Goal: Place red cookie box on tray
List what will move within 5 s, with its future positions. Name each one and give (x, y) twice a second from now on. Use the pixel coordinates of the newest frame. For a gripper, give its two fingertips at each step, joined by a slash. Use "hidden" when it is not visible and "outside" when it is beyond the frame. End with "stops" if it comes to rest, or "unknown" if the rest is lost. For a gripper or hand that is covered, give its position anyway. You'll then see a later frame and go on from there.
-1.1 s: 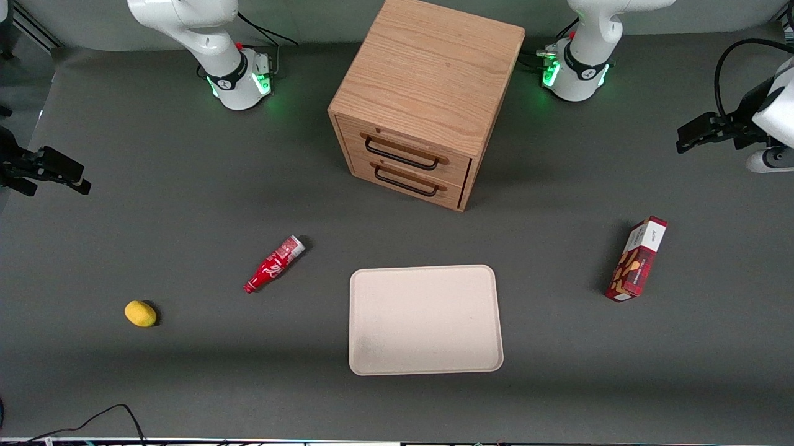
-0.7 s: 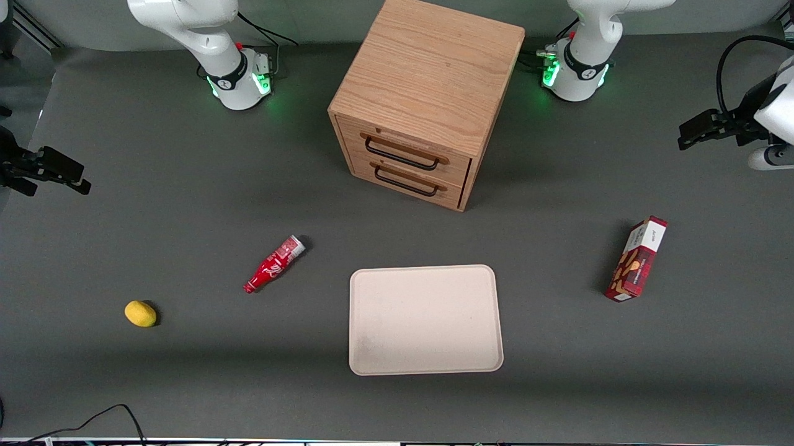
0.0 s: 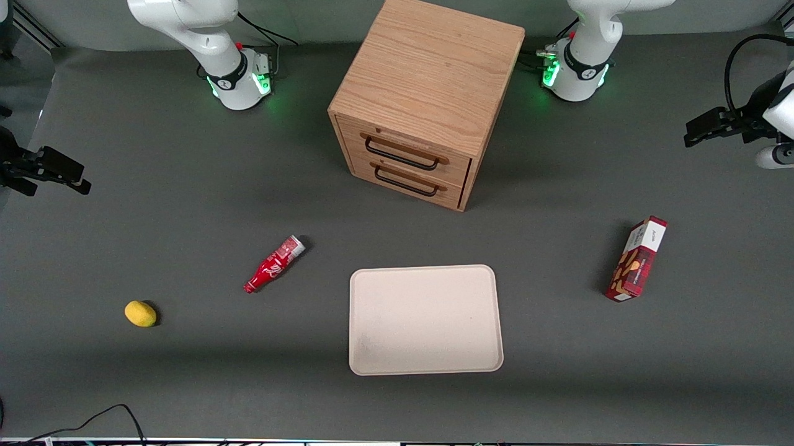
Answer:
red cookie box: (636, 259) (636, 259) (636, 259) (636, 259) (636, 259) (636, 259) (636, 259) (636, 260) (652, 259) (668, 255) (601, 259)
gripper: (687, 143)/(741, 139) (714, 151)/(768, 158) (660, 198)/(700, 212) (634, 225)/(669, 240) (627, 237)/(661, 252) (626, 238)/(660, 253) (625, 239)/(657, 254) (633, 245)/(646, 251) (640, 248)/(654, 254) (678, 232)/(694, 238) (597, 213)/(615, 215)

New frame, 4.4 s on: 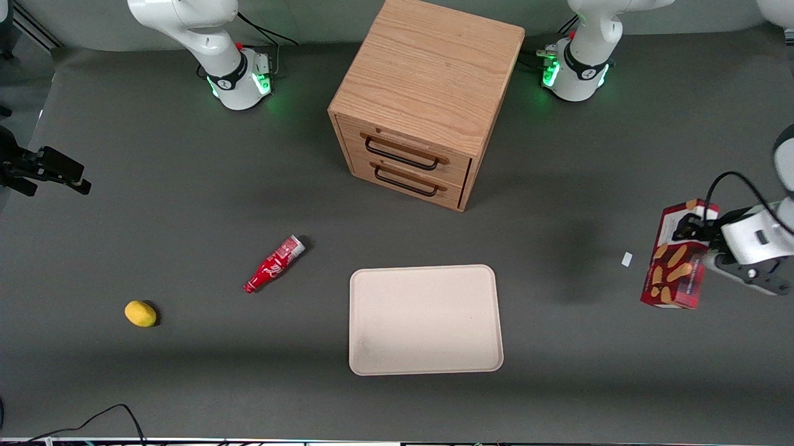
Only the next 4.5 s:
red cookie box: (679, 254) (612, 258) (545, 262) (509, 286) (488, 305) stops
gripper: (673, 238)/(689, 245) (615, 215)/(633, 217) (530, 247)/(547, 246) (482, 284)/(497, 284) (478, 292)/(493, 293) (477, 297)/(492, 298) (473, 297)/(499, 298) (489, 295)/(527, 295) (532, 253)/(580, 250) (659, 181)/(716, 185)

